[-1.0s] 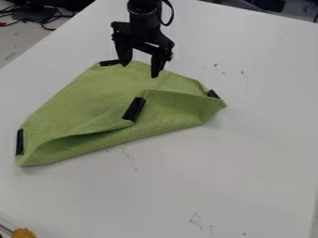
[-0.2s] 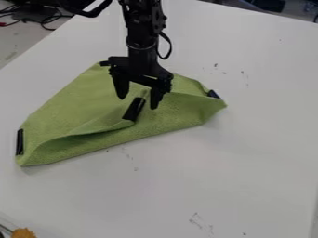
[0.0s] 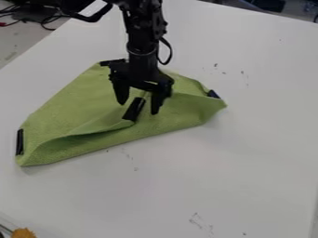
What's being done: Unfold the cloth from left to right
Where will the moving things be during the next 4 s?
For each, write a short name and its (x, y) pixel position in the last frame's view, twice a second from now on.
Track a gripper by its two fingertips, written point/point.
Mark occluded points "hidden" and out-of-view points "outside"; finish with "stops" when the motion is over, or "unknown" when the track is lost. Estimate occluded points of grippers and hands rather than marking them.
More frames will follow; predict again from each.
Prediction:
green cloth with black tape: (110, 110) (110, 110) (110, 110) (111, 109) (113, 108) (118, 115) (124, 127) (126, 136) (125, 137)
black robot gripper: (122, 104)/(154, 114) (132, 110)/(151, 115) (133, 113)/(146, 116) (135, 105)/(143, 107) (141, 94)/(145, 94) (154, 123)/(159, 124) (164, 168)/(170, 168) (163, 192)/(173, 193) (158, 193)/(176, 194)

